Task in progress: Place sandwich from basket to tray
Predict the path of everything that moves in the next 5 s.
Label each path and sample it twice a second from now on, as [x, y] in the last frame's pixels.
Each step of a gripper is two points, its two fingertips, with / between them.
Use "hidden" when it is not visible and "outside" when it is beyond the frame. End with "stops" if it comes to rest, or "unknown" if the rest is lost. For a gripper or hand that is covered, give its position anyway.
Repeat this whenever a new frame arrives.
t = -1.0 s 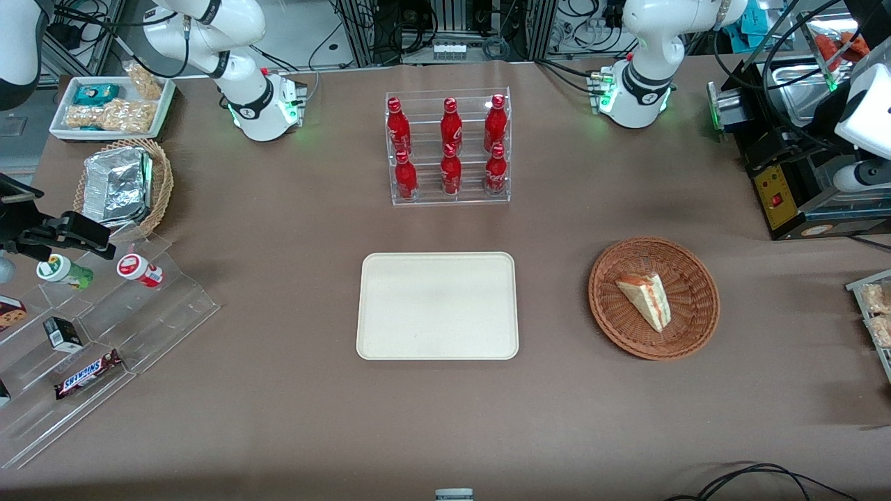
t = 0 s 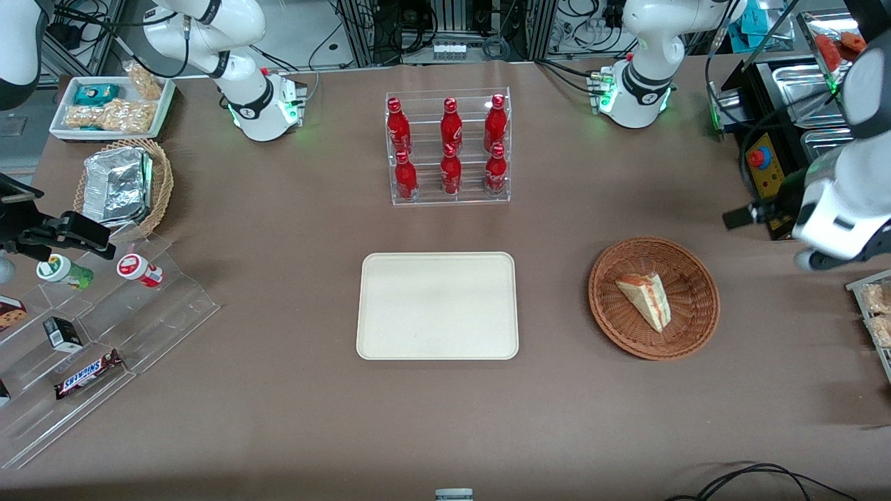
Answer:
triangular sandwich: [645, 299] [645, 299] [645, 299] [645, 299] [646, 299] [634, 295] [567, 288] [493, 290] [453, 291] stops
gripper: [728, 221]/[780, 205] [687, 276]/[725, 254] [652, 299]/[679, 275] [635, 301]/[661, 277] [637, 297]/[651, 284] [643, 288]/[649, 283] [564, 269]/[569, 267] [475, 264]/[481, 263] [450, 270]/[455, 270] [437, 274]/[454, 273] [435, 277]/[466, 275]

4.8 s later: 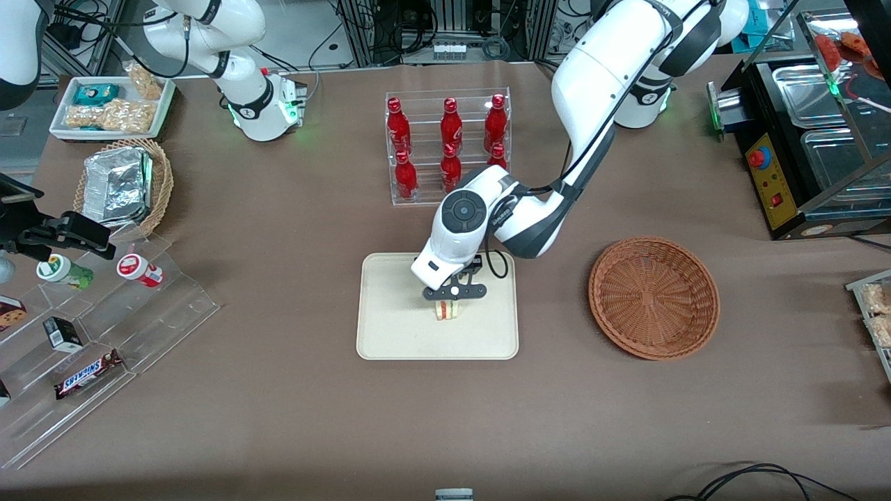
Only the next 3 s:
gripper: [431, 277]/[459, 276] [475, 271]/[519, 263] [626, 219]/[679, 208] [729, 189]/[783, 175] [749, 175]/[808, 169] [747, 176]/[808, 172] [750, 189]/[809, 186]

